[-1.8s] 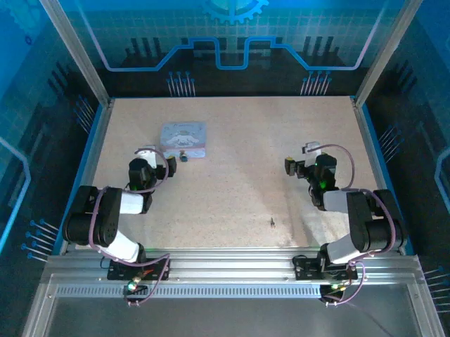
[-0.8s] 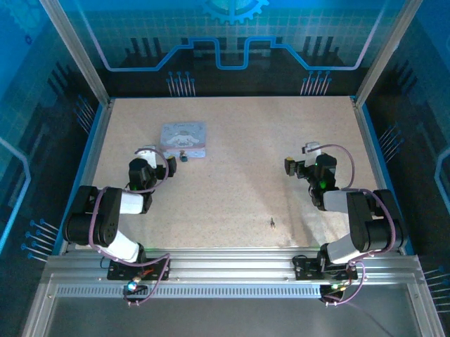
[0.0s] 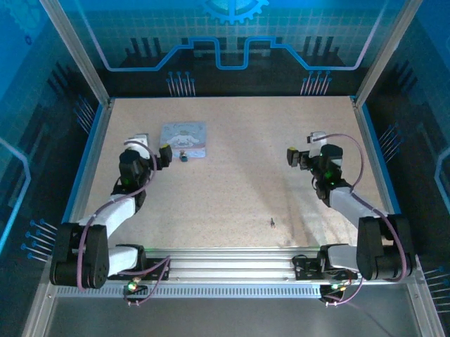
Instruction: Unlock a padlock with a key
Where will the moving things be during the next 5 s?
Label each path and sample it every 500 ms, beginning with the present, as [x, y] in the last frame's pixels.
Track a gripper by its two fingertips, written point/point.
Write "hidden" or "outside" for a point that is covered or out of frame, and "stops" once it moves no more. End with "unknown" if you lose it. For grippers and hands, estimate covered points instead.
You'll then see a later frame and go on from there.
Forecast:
light blue tin box: [183, 139] [183, 139] [185, 139] [186, 140] [205, 148] [223, 156] [227, 158] stops
small blue padlock: [184, 157] [184, 157] [184, 157] [185, 157] [200, 165] [216, 173] [219, 174] stops
robot's left gripper: [136, 146]/[161, 144] [132, 138]/[153, 127] [147, 133]/[162, 121] [162, 132]/[172, 125] [182, 134]/[192, 130] [203, 143]/[213, 140] [196, 143]/[213, 138] [198, 165]/[215, 162] [198, 184]/[215, 181] stops
robot's right gripper: [295, 147]/[319, 146] [247, 136]/[268, 135] [214, 139]/[234, 140] [212, 143]/[230, 144] [220, 148]/[240, 149] [245, 165]/[267, 165] [272, 205]/[288, 206] [273, 218]/[284, 219] [269, 223]/[279, 222] stops

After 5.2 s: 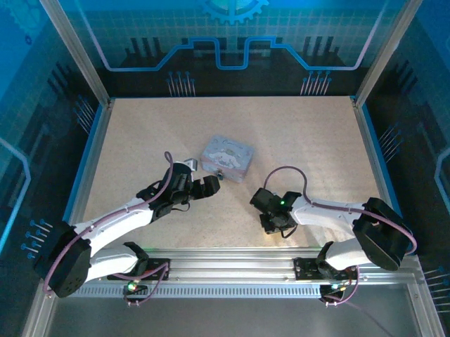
small metal key: hidden hidden hidden [257, 209] [247, 198] stops
robot's left gripper: [196, 184]/[214, 180] [196, 184]/[215, 180] [196, 184]/[215, 180] [203, 183]/[219, 178] [230, 187]/[241, 184] [242, 187]/[247, 186] [245, 186]/[246, 186] stops
robot's right gripper: [270, 224]/[276, 223] [272, 223]/[274, 223] [272, 220]/[273, 220] [261, 210]/[261, 210] [250, 198]/[251, 198] [249, 196]/[249, 196] [251, 196]/[252, 196] [257, 195]/[260, 196] [252, 194]/[256, 194] [246, 197]/[250, 198] [246, 195]/[248, 196]

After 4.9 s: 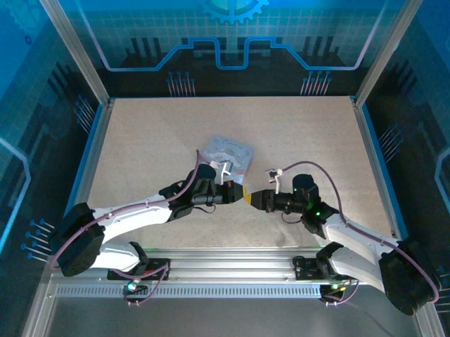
small metal key: [245, 197] [245, 197] [246, 196] [248, 199] [244, 192] [234, 174] [227, 162] [226, 161] [229, 164] stops
robot's left gripper: [243, 187]/[243, 187] [243, 187]/[243, 187] [243, 186]/[243, 186] [235, 183]/[241, 183] [206, 184]/[225, 183] [199, 183]/[220, 183] [206, 177]/[225, 180] [209, 177]/[226, 180] [210, 180]/[225, 183] [215, 180]/[229, 184] [220, 177]/[230, 180]
robot's right gripper: [246, 195]/[248, 195] [246, 196]/[247, 196] [248, 195]/[248, 195] [251, 198]/[251, 198] [249, 196]/[250, 196] [236, 173]/[236, 173] [228, 160]/[228, 161] [229, 162]/[229, 162] [235, 166]/[235, 166] stops

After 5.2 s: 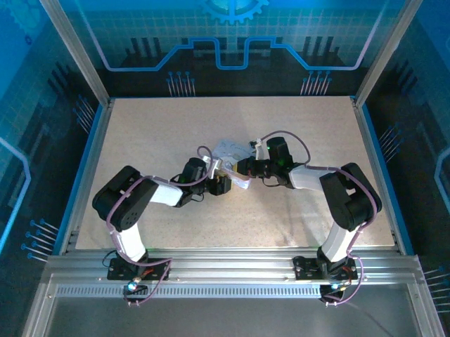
small metal key: [231, 166] [231, 166] [230, 166] [229, 166] [233, 167] [241, 185] [242, 190] [241, 191] stops
robot's left gripper: [221, 177]/[230, 180] [226, 180]/[234, 182] [226, 179]/[233, 180] [226, 179]/[231, 180] [228, 180]/[233, 180] [231, 182]/[235, 182] stops
robot's right gripper: [235, 167]/[235, 167] [234, 168]/[235, 168] [234, 167]/[234, 168] [233, 168]/[233, 168] [236, 165]/[236, 165] [247, 189]/[247, 189] [246, 194]/[247, 194] stops

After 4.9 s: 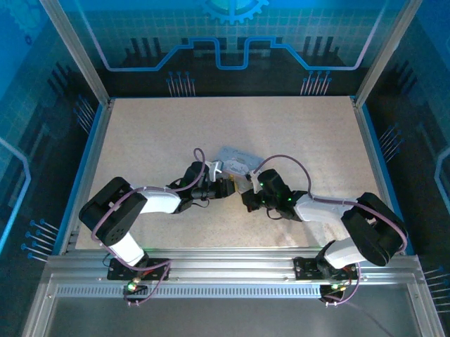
small blue padlock: [231, 179] [231, 179] [231, 179] [229, 178] [229, 177] [229, 177] [229, 176] [230, 176] [232, 185] stops
robot's left gripper: [231, 184]/[235, 184] [231, 184]/[235, 184] [231, 184]/[235, 184] [230, 183]/[234, 182] [230, 182]/[234, 181] [229, 182]/[234, 181] [229, 180]/[233, 180] [230, 180]/[234, 179] [231, 188]/[237, 186] [225, 185]/[235, 183] [219, 189]/[228, 185]
robot's right gripper: [244, 195]/[244, 194] [243, 194]/[243, 194] [243, 192]/[243, 191] [241, 191]/[241, 191] [241, 189]/[242, 189] [241, 187]/[241, 187] [238, 184]/[239, 184] [239, 185]/[239, 185] [240, 193]/[240, 193] stops

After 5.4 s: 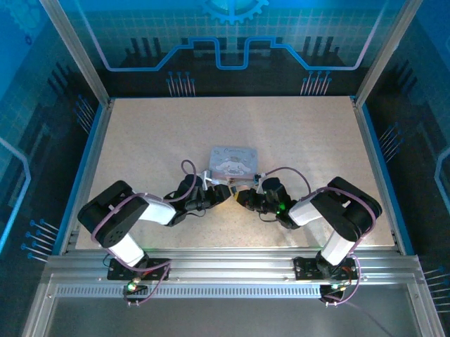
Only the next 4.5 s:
robot's left gripper: [222, 192]/[230, 188] [226, 188]/[231, 185] [229, 184]/[232, 181] stops
robot's right gripper: [237, 195]/[237, 195] [235, 194]/[236, 194] [236, 192]/[236, 192] [235, 191]/[237, 193] [249, 184]/[259, 186] [244, 193]/[263, 179] [237, 204]/[249, 187] [237, 201]/[245, 189] [238, 196]/[242, 191] [240, 192]/[240, 192]

